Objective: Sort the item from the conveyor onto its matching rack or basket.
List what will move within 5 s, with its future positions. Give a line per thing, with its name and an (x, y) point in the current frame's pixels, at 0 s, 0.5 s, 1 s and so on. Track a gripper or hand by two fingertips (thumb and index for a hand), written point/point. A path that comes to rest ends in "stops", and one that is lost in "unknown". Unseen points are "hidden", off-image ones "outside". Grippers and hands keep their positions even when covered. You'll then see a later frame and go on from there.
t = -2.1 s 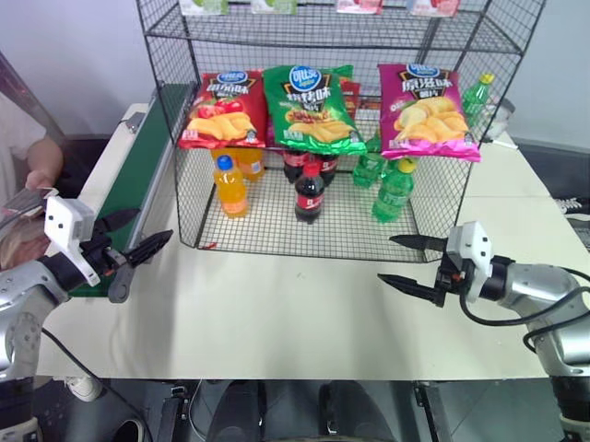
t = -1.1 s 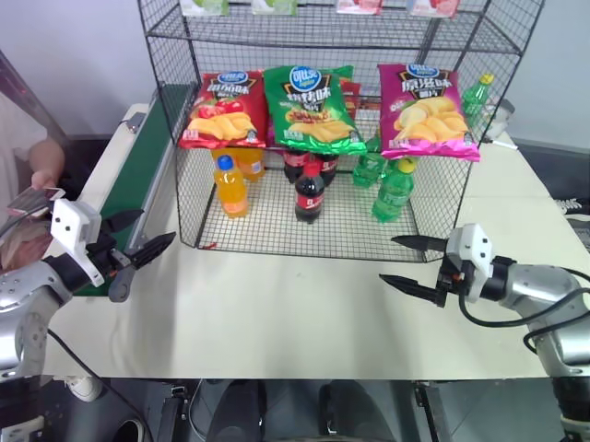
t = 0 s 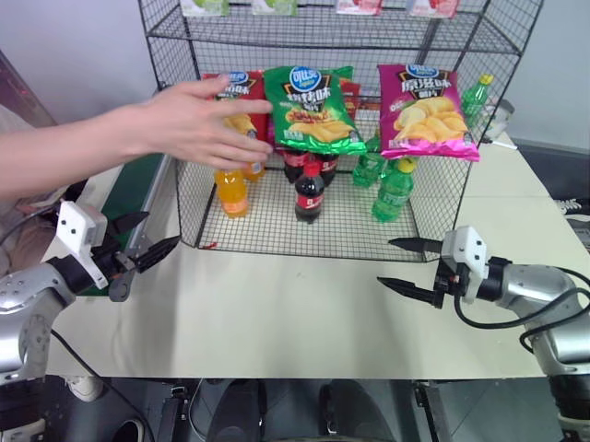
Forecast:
green chip bag: (313, 110) (196, 97) (51, 82) (33, 144) (48, 129) (122, 51) (170, 113) (154, 129) (144, 150) (134, 172) (124, 198)
left gripper: (150, 213)/(181, 236) (151, 214)/(182, 237) (153, 216)/(183, 239) (155, 217)/(185, 240) (156, 222)/(187, 244) (160, 223)/(189, 247) (164, 230)/(190, 254) (153, 224)/(181, 251) (124, 223)/(157, 255) (80, 231)/(117, 274) (53, 247)/(88, 288)
right gripper: (387, 242)/(376, 278) (387, 242)/(376, 278) (386, 241)/(375, 277) (387, 243)/(375, 278) (386, 240)/(375, 276) (383, 240)/(372, 276) (382, 239)/(371, 274) (378, 233)/(366, 271) (366, 225)/(354, 267) (344, 226)/(336, 268) (319, 245)/(319, 295)
hand on the left: (229, 80)/(273, 107) outside outside (20, 160)/(14, 146) (28, 102)/(49, 94) (90, 36)/(109, 28) (133, 115)/(152, 110) (96, 134)/(113, 121) outside outside outside
hand on the right: outside outside (41, 171)/(25, 192) outside outside (26, 153)/(41, 167) outside outside (16, 197)/(29, 212) (27, 205)/(39, 214) (12, 202)/(28, 212)

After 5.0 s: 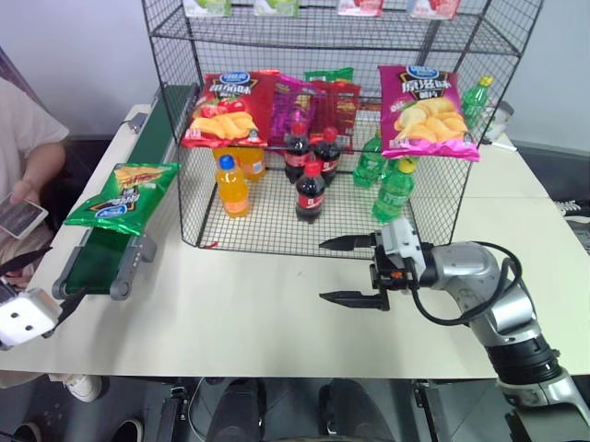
green chip bag: (124, 198) (108, 233) (103, 256) (115, 252) (154, 252) (210, 246) (252, 243) (271, 258) (293, 217) (317, 163) (342, 109)
left gripper: (53, 247)/(88, 288) (56, 250)/(89, 290) (76, 247)/(92, 289) (100, 261)/(105, 276) (140, 259)/(146, 267) (189, 244)/(196, 248) (224, 237)/(231, 239) (243, 248)/(250, 250) (236, 234)/(249, 245) (227, 217)/(246, 237) (217, 200)/(243, 230)
right gripper: (319, 245)/(319, 295) (319, 244)/(318, 292) (325, 239)/(323, 287) (331, 234)/(326, 280) (332, 242)/(332, 285) (331, 241)/(344, 275) (325, 240)/(342, 265) (312, 258)/(315, 278) (323, 221)/(323, 231) (343, 167)/(341, 177) (362, 113)/(360, 122)

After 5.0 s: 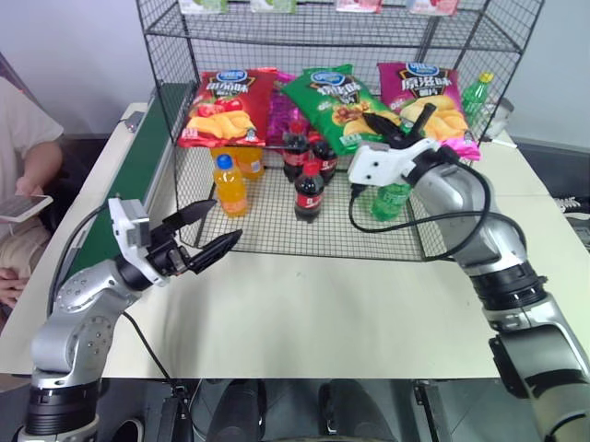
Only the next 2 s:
green chip bag: (342, 109) (342, 103) (331, 96) (325, 103) (324, 111)
left gripper: (217, 200)/(243, 230) (216, 201)/(244, 231) (217, 205)/(246, 234) (208, 202)/(238, 230) (195, 199)/(227, 227)
right gripper: (362, 113)/(360, 122) (359, 109)/(356, 118) (343, 101)/(332, 120) (339, 93)/(311, 132) (344, 90)/(311, 138)

